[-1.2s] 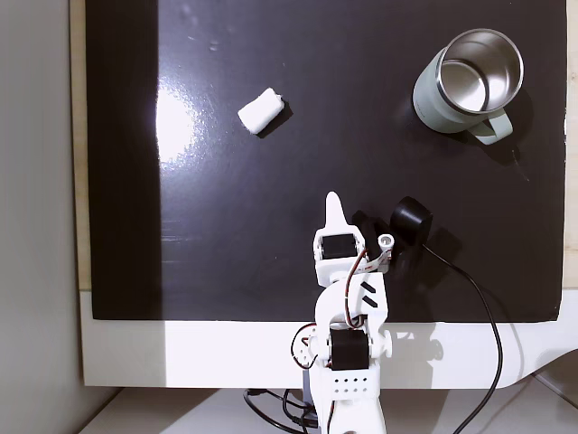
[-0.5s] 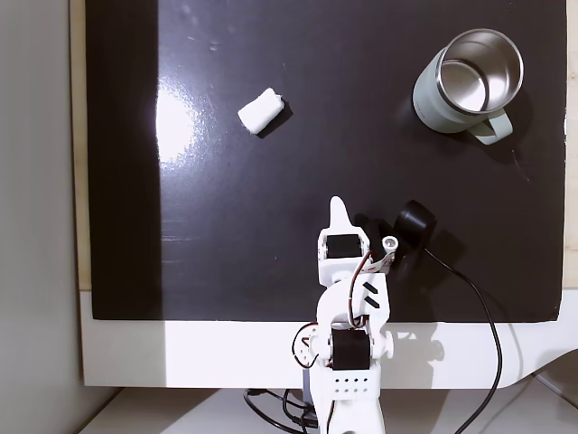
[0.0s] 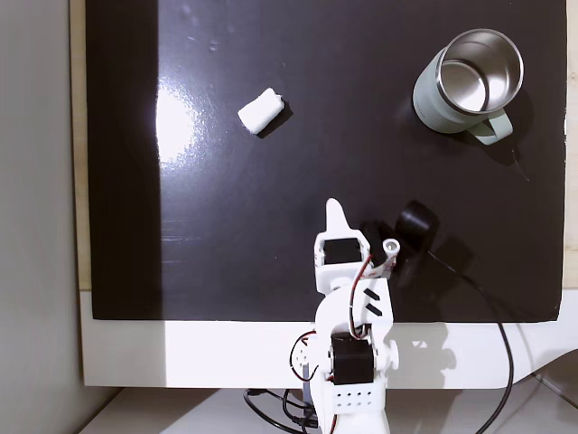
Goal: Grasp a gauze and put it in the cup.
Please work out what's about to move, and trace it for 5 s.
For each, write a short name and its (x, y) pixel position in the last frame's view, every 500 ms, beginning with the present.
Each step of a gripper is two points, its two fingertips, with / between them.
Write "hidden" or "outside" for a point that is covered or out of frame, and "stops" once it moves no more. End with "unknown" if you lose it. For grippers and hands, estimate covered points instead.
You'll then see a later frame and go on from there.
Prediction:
gripper: (336, 200)/(336, 200) (309, 153)/(307, 147) (288, 125)/(270, 95) (276, 129)/(258, 104) (273, 127)/(255, 103) (273, 130)/(262, 116) (274, 122)/(270, 116) (345, 74)/(343, 65) (483, 83)/(484, 74) (484, 82)/(486, 74) (480, 77)/(481, 69)

